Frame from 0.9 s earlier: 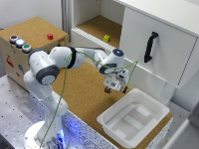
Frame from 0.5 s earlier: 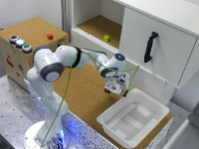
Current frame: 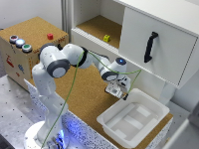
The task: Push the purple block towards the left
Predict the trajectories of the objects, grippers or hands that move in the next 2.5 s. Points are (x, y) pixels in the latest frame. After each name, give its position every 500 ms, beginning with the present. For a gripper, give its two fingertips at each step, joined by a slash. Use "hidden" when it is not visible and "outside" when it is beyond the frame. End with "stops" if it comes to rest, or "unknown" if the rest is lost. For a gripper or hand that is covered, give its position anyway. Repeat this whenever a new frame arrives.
purple block: (108, 90) (107, 90) (106, 89) (103, 88) (100, 87) (98, 86)
gripper: (119, 91)/(114, 89) (115, 89)/(114, 88) (112, 88)/(112, 88) (109, 86)/(109, 86) (106, 84)/(106, 84) (103, 83)/(103, 83)

